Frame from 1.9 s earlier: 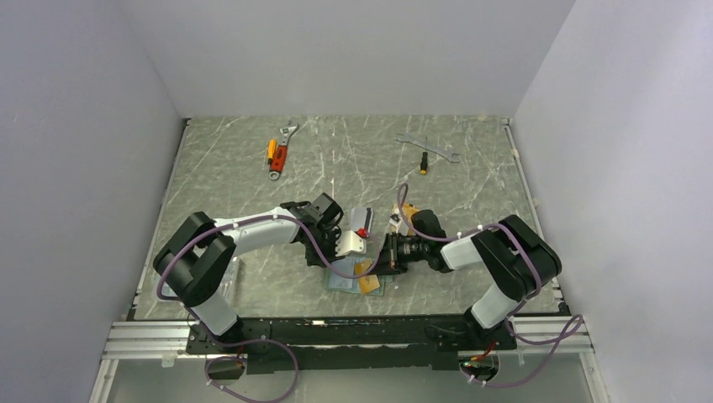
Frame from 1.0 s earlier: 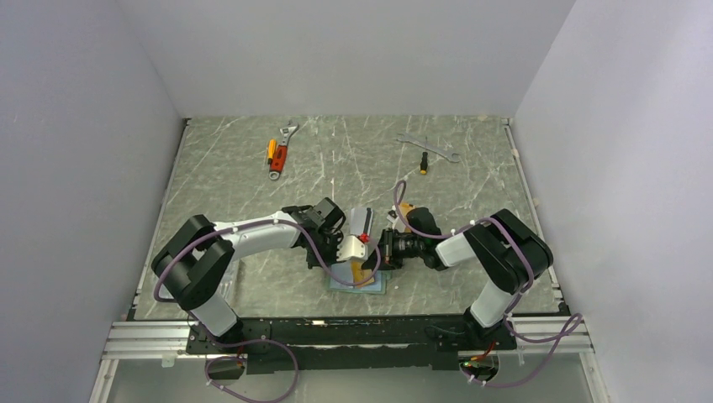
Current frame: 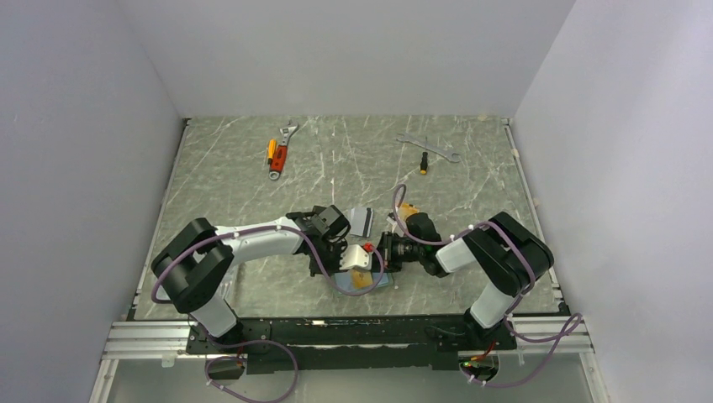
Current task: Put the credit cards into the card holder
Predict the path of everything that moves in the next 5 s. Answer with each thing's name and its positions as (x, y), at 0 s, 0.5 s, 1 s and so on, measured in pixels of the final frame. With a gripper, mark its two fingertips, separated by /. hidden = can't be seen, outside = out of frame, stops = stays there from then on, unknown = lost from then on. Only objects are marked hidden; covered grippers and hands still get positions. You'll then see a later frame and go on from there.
robot's left gripper: (330, 276)/(330, 276) (330, 277)/(330, 277) (328, 274)/(328, 274) (312, 244)/(312, 244) (300, 237)/(300, 237) (293, 224)/(293, 224) stops
robot's right gripper: (361, 269)/(361, 269) (356, 270)/(357, 270) (348, 266)/(363, 268) (339, 270)/(362, 268) (333, 274)/(362, 268) (331, 280)/(361, 269) (331, 282)/(361, 271) (337, 281)/(355, 274) (341, 279)/(365, 270) (376, 244)/(402, 242) (387, 272)/(401, 272)

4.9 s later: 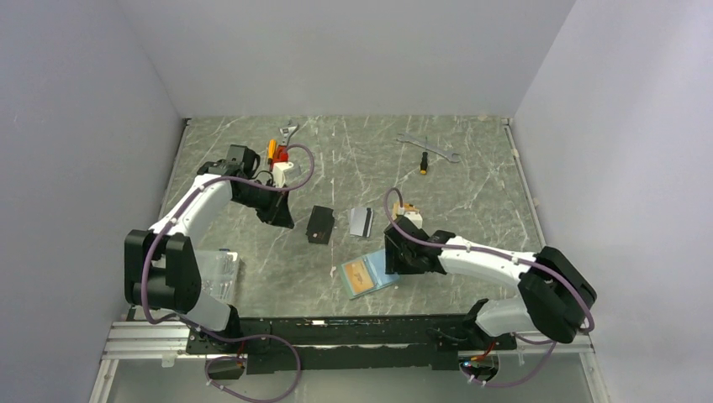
robot's left gripper: (294, 225)/(294, 225) (300, 222)/(300, 222) (332, 210)/(332, 210) (353, 210)/(353, 210) (357, 214)/(357, 214) (362, 220)/(362, 220) (361, 220)/(361, 220) (347, 213)/(347, 213) (350, 209)/(354, 213) (357, 219)/(359, 219) (359, 216)/(359, 216)
robot's right gripper: (387, 269)/(404, 269) (381, 279)/(393, 279) (377, 215)/(398, 220) (371, 218)/(384, 225) (368, 219)/(377, 225) (368, 221)/(374, 227) (373, 228)/(374, 229) (375, 229)/(376, 229) (373, 220)/(373, 221) (372, 208)/(372, 208) (368, 209)/(370, 211)

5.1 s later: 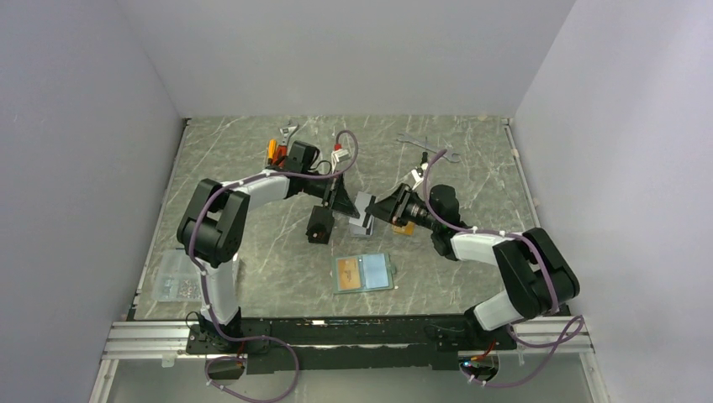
silver card with black stripe: (363, 210) (362, 207) (359, 211) (362, 210) (371, 209) (384, 247) (390, 265) (393, 267) (393, 269) (389, 271) (383, 273)
robot's left gripper: (359, 216)/(359, 216) (360, 213)/(360, 213) (359, 210)/(358, 209) (354, 208)/(354, 208) (349, 203)/(349, 203) (351, 240)/(351, 241) (337, 269)/(338, 270) stops
robot's right gripper: (366, 208)/(369, 210) (364, 202)/(364, 203) (360, 208)/(361, 208) (356, 206)/(357, 206) (372, 205)/(373, 205) (384, 241)/(385, 241) (391, 261)/(391, 261) (393, 263)/(394, 263) (394, 263)/(395, 263) (389, 267)/(389, 267) (386, 269)/(386, 269)

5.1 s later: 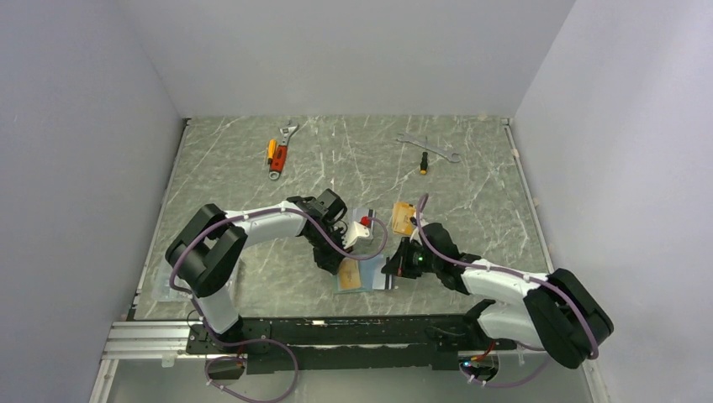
silver card with black stripe: (382, 274) (378, 275) (378, 275) (381, 275) (383, 273) (378, 269) (367, 268) (361, 268) (361, 267) (366, 260) (369, 256)
robot's left gripper: (336, 272)/(336, 273) (337, 269)/(337, 270) (369, 269)/(369, 270) (362, 279)/(362, 280) (361, 278)/(361, 279) (341, 248)/(342, 250) (324, 262)/(324, 263) (335, 256)/(335, 258) (337, 260)/(337, 262) (337, 273)/(336, 275) (336, 272)/(335, 275)
robot's right gripper: (383, 270)/(383, 270) (377, 271)/(378, 271) (378, 271)/(378, 271) (383, 269)/(384, 269) (386, 269)/(386, 269) (380, 267)/(380, 267) (367, 267)/(367, 267) (360, 261)/(361, 262) (358, 266)/(358, 266) (363, 258)/(364, 258) (361, 258)/(361, 258)

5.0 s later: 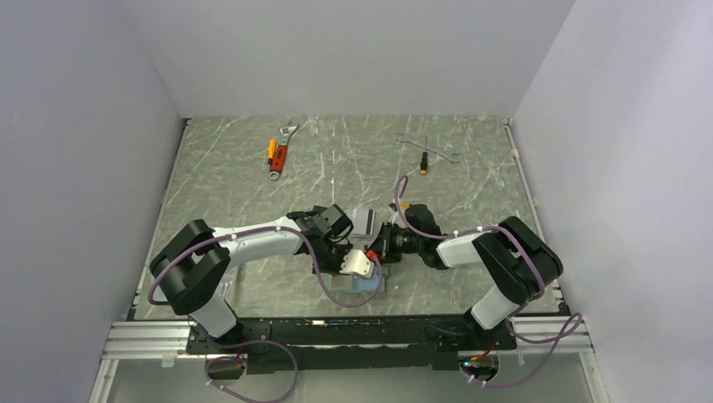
silver card with black stripe: (369, 256) (364, 260) (363, 263) (370, 261) (372, 261) (370, 262) (369, 266) (371, 273) stops
robot's right gripper: (361, 258)/(361, 258) (361, 260)/(361, 260) (363, 259)/(363, 259) (371, 256)/(372, 256) (372, 260)/(373, 260) (371, 258)/(372, 258) (371, 263)/(371, 263) stops

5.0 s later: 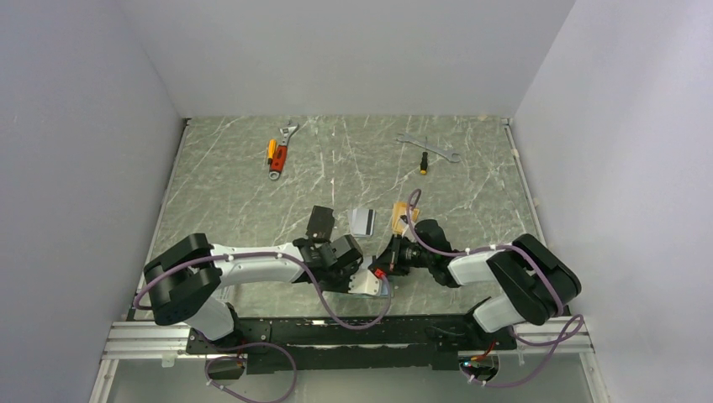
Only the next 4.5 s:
teal card holder: (364, 278) (373, 275) (373, 275) (374, 275) (374, 275) (374, 275) (376, 274) stops
silver card with black stripe: (370, 273) (382, 262) (378, 265) (383, 264) (390, 266) (394, 264) (391, 261) (387, 259) stops
robot's left gripper: (338, 284)/(337, 285) (350, 277)/(350, 277) (336, 224)/(342, 256) (322, 246)/(315, 280) (357, 248)/(344, 273) (366, 267)/(353, 282) (368, 278)/(359, 289) (369, 271)/(360, 285) (357, 269)/(347, 281) (359, 275)/(349, 285)
robot's right gripper: (369, 268)/(369, 268) (375, 255)/(375, 255) (377, 259)/(377, 260) (381, 259)/(382, 259) (391, 263)/(391, 263) (393, 264)/(393, 265) (393, 252)/(393, 252) (378, 257)/(379, 257) (376, 251)/(377, 251) (385, 253)/(385, 253)

